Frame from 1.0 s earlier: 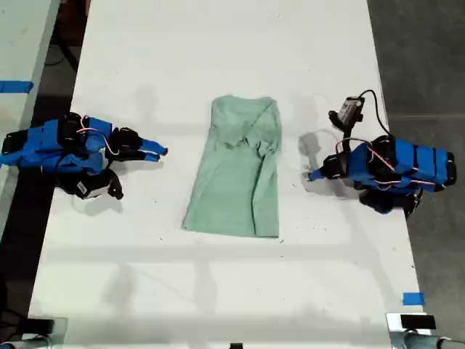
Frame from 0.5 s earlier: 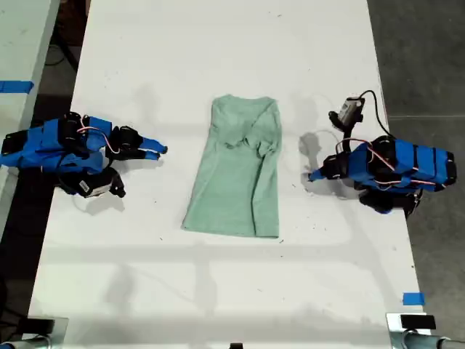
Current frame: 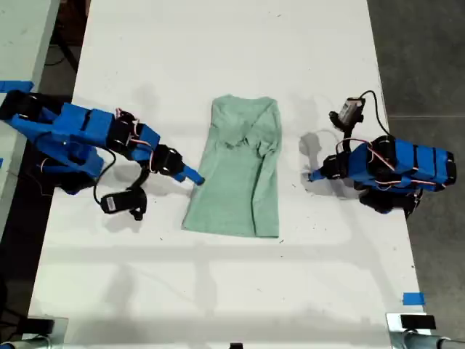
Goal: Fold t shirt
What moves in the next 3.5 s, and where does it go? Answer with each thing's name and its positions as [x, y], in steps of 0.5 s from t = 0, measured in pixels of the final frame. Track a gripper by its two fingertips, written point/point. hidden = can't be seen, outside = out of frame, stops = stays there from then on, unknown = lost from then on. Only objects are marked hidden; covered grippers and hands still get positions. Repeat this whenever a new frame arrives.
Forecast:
robot's left gripper: [189, 181]/[200, 183] [191, 201]/[200, 205] [194, 200]/[194, 200] [222, 208]/[227, 210] [212, 203]/[231, 210] [162, 184]/[177, 185] [152, 183]/[163, 180] [154, 177]/[163, 174]

